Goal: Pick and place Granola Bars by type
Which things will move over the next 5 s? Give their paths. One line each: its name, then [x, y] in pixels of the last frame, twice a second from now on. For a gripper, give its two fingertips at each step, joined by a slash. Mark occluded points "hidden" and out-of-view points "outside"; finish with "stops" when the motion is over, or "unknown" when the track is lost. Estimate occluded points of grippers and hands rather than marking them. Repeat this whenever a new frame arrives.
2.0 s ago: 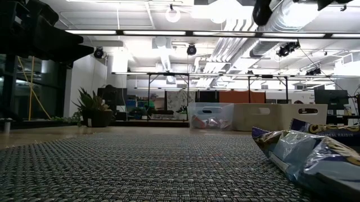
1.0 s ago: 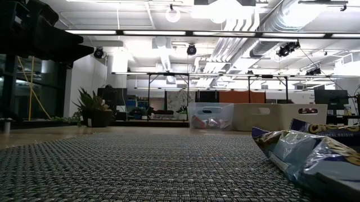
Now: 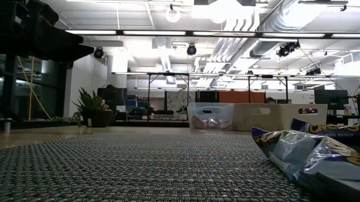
dark blue oatmeal raisin granola bar: [332, 136] [332, 136] [332, 136] [332, 136] [332, 134] [333, 135] [324, 111] [301, 30] hidden hidden hidden
light blue Quaker granola bar: [314, 159] [314, 159] [314, 159] [314, 159] [314, 159] [314, 159] [308, 158] [298, 158] stops
robot's right gripper: outside outside outside outside outside outside outside [269, 4]/[269, 8] outside outside outside

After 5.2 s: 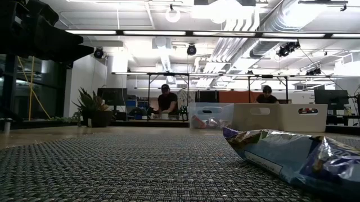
dark blue oatmeal raisin granola bar: hidden [268, 14] [280, 76] [282, 87] [282, 93] hidden hidden hidden hidden hidden hidden
clear plastic bin: [211, 116] [211, 116] [211, 116] [211, 116] [211, 116] [201, 116] [186, 116] stops
beige plastic bin: [256, 117] [256, 117] [256, 117] [256, 117] [256, 117] [247, 117] [233, 117] stops
white plastic bin: [301, 118] [301, 118] [301, 118] [301, 118] [301, 118] [294, 118] [282, 117] stops
robot's right gripper: outside [265, 20]/[267, 20] [279, 80]/[281, 80] [280, 90]/[282, 90] [280, 106]/[283, 106] [268, 106]/[275, 108] [254, 65]/[259, 69] [245, 2]/[246, 11] outside outside outside

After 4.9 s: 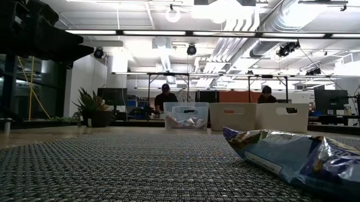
light blue Quaker granola bar: [298, 158] [298, 158] [298, 158] [298, 158] [298, 158] [298, 158] [298, 158] [297, 158] [295, 159] [294, 159] [290, 155]
robot's right gripper: outside outside outside [321, 71]/[346, 101] [245, 71]/[283, 107] [243, 106]/[285, 134] [230, 127]/[275, 151] [216, 136]/[259, 157] [225, 154]/[262, 169] [236, 161]/[259, 170] [228, 142]/[249, 152]

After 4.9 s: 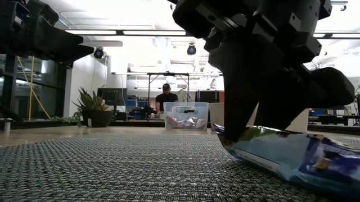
light blue Quaker granola bar: [293, 157] [278, 150] [266, 157] stops
robot's right gripper: [229, 142]/[250, 153] [200, 113]/[222, 129] [193, 84]/[212, 102] [178, 42]/[203, 81] outside [220, 32]/[241, 54] [195, 80]/[229, 107] [211, 111]/[242, 122] [197, 124]/[228, 129] [185, 153]/[218, 152] [189, 171]/[215, 166]

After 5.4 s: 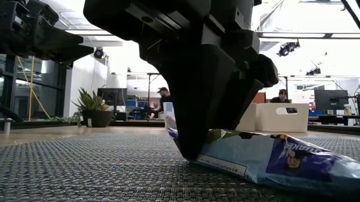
light blue Quaker granola bar: [264, 159] [264, 122] hidden hidden hidden hidden [247, 4] [267, 47] [270, 91] hidden hidden
robot's right gripper: [192, 172]/[211, 168] [183, 149]/[198, 150] [139, 24]/[152, 36] outside outside outside outside [254, 41]/[258, 39] [262, 87]/[266, 87] [263, 105]/[268, 105] [253, 98]/[261, 100]

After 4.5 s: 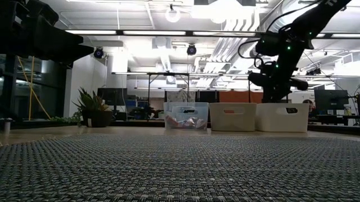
robot's right gripper: [263, 105]/[268, 105] [253, 98]/[261, 100] [250, 25]/[251, 30] outside outside outside outside outside [305, 10]/[305, 10] [300, 36]/[300, 36] [281, 58]/[281, 58]

